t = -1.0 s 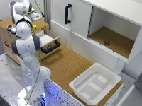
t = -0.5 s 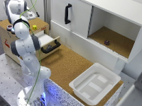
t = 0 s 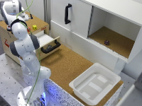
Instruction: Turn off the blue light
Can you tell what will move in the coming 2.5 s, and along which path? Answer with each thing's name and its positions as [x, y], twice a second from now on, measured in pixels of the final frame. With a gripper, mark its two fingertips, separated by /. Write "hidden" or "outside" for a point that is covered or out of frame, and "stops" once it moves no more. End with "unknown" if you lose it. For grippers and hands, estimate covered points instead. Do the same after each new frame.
gripper: [20, 23]/[12, 24] [19, 21]/[11, 22] [15, 22]/[11, 23] [14, 24]/[14, 24] [15, 25]/[14, 25] [14, 23]/[14, 23]

